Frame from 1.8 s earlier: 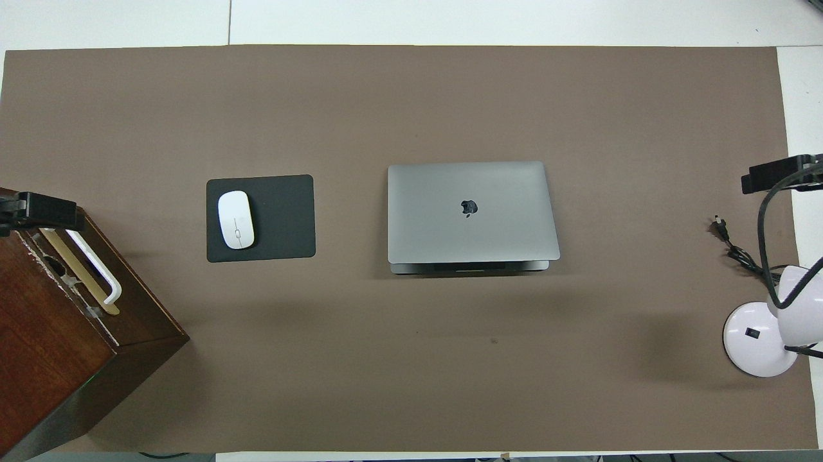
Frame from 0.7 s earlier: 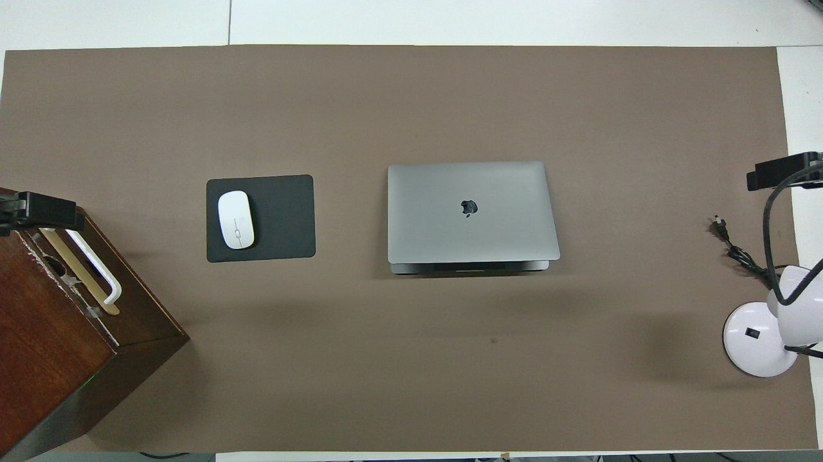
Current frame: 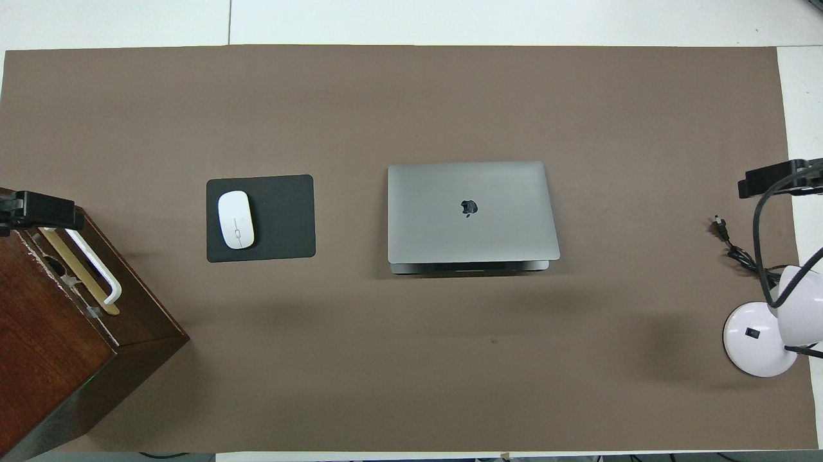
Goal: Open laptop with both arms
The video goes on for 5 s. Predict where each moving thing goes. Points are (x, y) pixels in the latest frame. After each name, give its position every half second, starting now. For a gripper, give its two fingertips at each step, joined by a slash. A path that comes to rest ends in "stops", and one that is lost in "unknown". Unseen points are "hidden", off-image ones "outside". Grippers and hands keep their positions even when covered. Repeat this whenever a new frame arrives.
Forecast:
robot's left gripper: (75, 220)/(6, 226) (75, 220)/(6, 226) (66, 222)/(31, 226) (50, 207)/(49, 207) (64, 186)/(63, 186) (114, 179)/(114, 179) (198, 198)/(197, 198) (263, 231)/(263, 231) (319, 251)/(319, 250) (354, 263)/(353, 263) (386, 293)/(385, 293)
robot's right gripper: (822, 184)/(748, 187) (753, 214)/(692, 214) (713, 233)/(662, 224) (652, 228)/(613, 213) (548, 231)/(519, 210) (486, 266)/(468, 235) (477, 280)/(465, 245) (477, 284)/(463, 249) (476, 284)/(461, 249) (481, 271)/(467, 237) (487, 256)/(473, 221)

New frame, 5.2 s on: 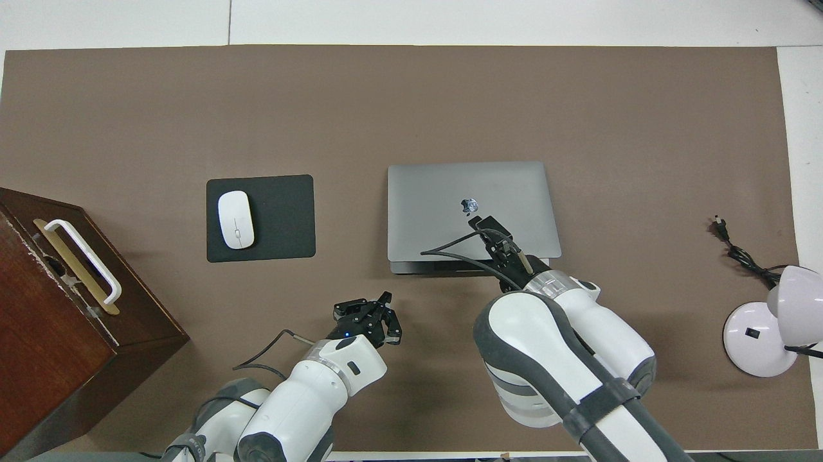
robot's left gripper: (390, 294)/(390, 293) (399, 277)/(399, 277) (400, 264)/(400, 263) (402, 252)/(402, 252) stops
robot's right gripper: (487, 256)/(473, 221) (487, 256)/(473, 221) (486, 254)/(472, 219) (487, 251)/(474, 216) (486, 249)/(473, 214) (481, 241)/(468, 205) (475, 226)/(463, 189) (473, 206)/(463, 167) (472, 183)/(465, 142) (472, 156)/(470, 110) (484, 147)/(484, 101)

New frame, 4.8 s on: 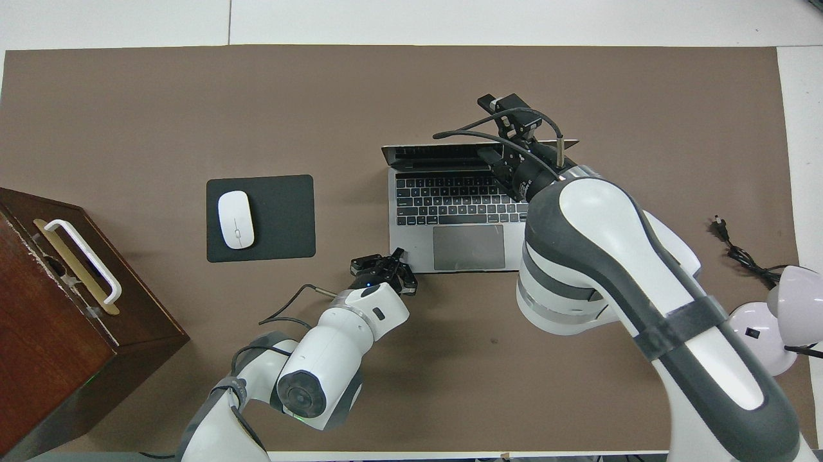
silver laptop: (472, 207) (472, 201) (472, 196) stops
robot's left gripper: (402, 250)/(401, 250) (402, 250)/(402, 250) (402, 250)/(402, 250) (402, 250)/(401, 250) (402, 249)/(401, 249) (402, 249)/(401, 249) (390, 235)/(389, 235) (384, 229)/(384, 229) (360, 233)/(360, 233) (290, 225)/(290, 225) (176, 234)/(176, 234)
robot's right gripper: (482, 147)/(482, 100) (488, 140)/(490, 93) (498, 124)/(503, 75) (500, 113)/(505, 63) (495, 105)/(500, 55) (432, 57)/outside outside outside (640, 53)/(581, 65) (731, 156)/(660, 175) (785, 235)/(704, 223)

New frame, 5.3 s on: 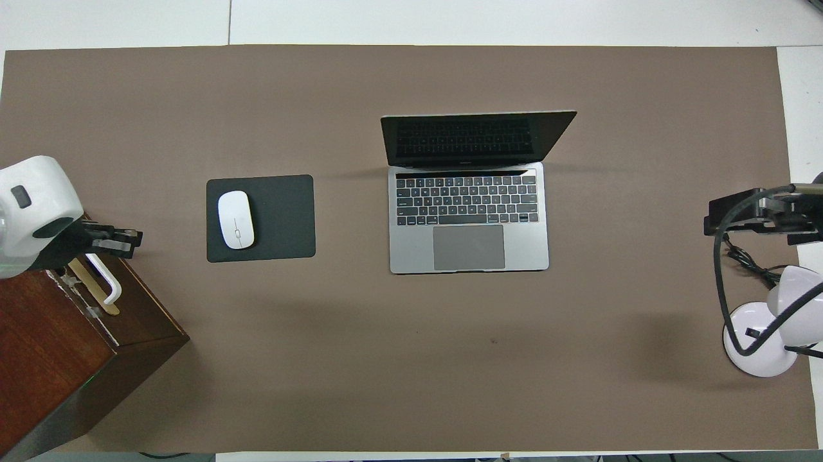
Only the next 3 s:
robot's left gripper: (137, 236)/(131, 235) (87, 241)/(37, 237) (57, 225)/outside (56, 194)/outside (71, 202)/(5, 203) (63, 209)/outside (54, 207)/outside
robot's right gripper: (791, 235)/(712, 225) (807, 206)/(728, 205) (821, 201)/(745, 203) (817, 202)/(745, 201) (809, 199)/(737, 200) (790, 199)/(719, 201) (778, 206)/(708, 204)

